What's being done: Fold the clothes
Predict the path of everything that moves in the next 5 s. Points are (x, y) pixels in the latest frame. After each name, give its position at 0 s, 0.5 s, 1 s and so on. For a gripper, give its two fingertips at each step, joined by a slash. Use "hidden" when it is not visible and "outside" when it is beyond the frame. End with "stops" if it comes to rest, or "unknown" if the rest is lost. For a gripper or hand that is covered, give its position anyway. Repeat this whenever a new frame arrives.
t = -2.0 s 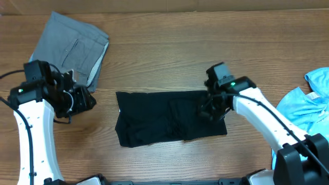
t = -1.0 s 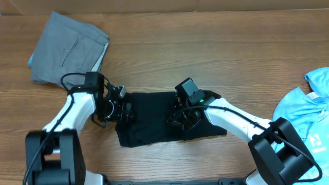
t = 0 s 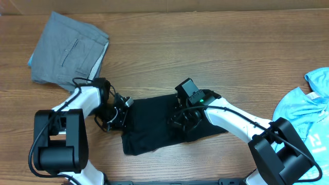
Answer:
black garment with white tag: (170, 121) (160, 113) (162, 111) (173, 115) (181, 117) (180, 117) (179, 116) (179, 116) (179, 116) (183, 116) (185, 117)
robot's left gripper: (130, 130)/(131, 130) (122, 94)/(122, 94) (165, 102)/(165, 102) (189, 112)/(190, 112) (188, 119)/(195, 121) (160, 102)/(171, 103) (152, 95)/(163, 97) (152, 94)/(165, 96) (153, 92)/(165, 95) (153, 92)/(166, 95) (152, 95)/(165, 97)
robot's right gripper: (169, 124)/(170, 125) (189, 106)/(191, 106) (206, 120)/(208, 121) (204, 121)/(208, 123) (208, 122)/(215, 125) (207, 110)/(215, 114) (185, 131)/(188, 131) (188, 132)/(198, 133) (182, 139)/(183, 139) (202, 136)/(212, 137) (211, 99)/(222, 103)

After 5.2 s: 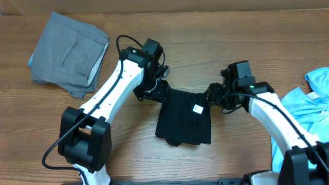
black garment with white tag: (185, 117) (189, 114) (195, 111) (197, 112) (207, 113) (208, 113) (207, 113) (206, 113) (207, 113) (193, 112) (126, 74)
robot's left gripper: (153, 99)/(165, 101) (157, 101)/(169, 103) (159, 106)/(172, 108) (165, 106)/(178, 109) (178, 108)/(188, 111) (179, 108)/(183, 110) (168, 115)/(179, 118) (170, 106)/(188, 107) (189, 113)/(201, 109) (186, 116)/(187, 115) (108, 36)/(109, 36)
robot's right gripper: (204, 96)/(214, 100) (223, 90)/(224, 91) (215, 113)/(226, 116) (210, 130)/(210, 130) (226, 118)/(231, 120) (232, 111)/(238, 114) (215, 117)/(218, 118) (213, 120)/(215, 121) (213, 120)/(215, 121) (214, 121)/(214, 121) (218, 97)/(219, 97)

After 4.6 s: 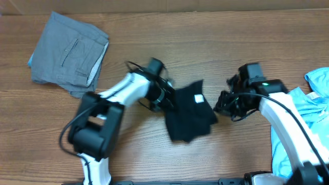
black garment with white tag: (189, 112) (103, 60) (72, 45) (68, 48) (65, 49) stops
robot's left gripper: (173, 106)/(174, 106) (82, 37)/(83, 36) (41, 83)/(51, 65) (19, 54)/(42, 43) (89, 87)/(127, 106) (87, 84)/(126, 101) (87, 83)/(126, 100) (87, 83)/(126, 99) (88, 83)/(127, 99) (88, 83)/(127, 99) (81, 75)/(121, 89)
robot's right gripper: (215, 107)/(216, 107) (218, 99)/(219, 99) (218, 101)/(220, 102) (221, 91)/(223, 92) (237, 105)/(264, 98) (234, 118)/(260, 115) (257, 87)/(288, 84) (235, 103)/(259, 101) (230, 106)/(254, 104) stops

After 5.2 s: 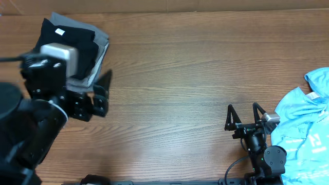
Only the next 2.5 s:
robot's left gripper: (65, 60)/(108, 70) (80, 88)/(116, 96) (92, 102)/(123, 110) (100, 106)/(127, 113) stops

